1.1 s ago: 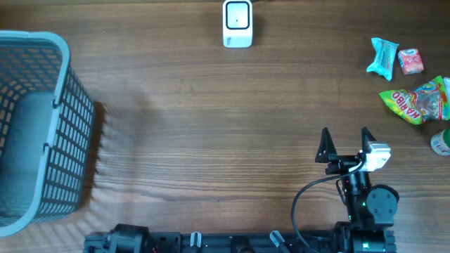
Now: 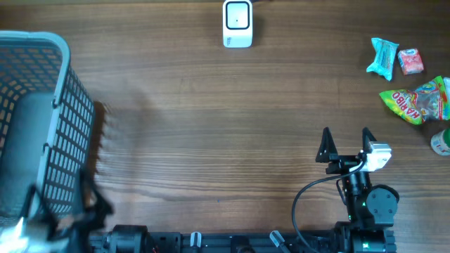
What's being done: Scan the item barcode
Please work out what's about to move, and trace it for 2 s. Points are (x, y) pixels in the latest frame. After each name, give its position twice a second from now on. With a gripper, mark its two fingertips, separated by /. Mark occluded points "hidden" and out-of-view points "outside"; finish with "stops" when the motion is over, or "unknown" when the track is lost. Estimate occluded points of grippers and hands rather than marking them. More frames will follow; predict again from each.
robot's left gripper: (24, 182)/(70, 166) (94, 128)/(133, 123) (104, 137)/(141, 131) (107, 136)/(145, 132) (107, 136)/(145, 132)

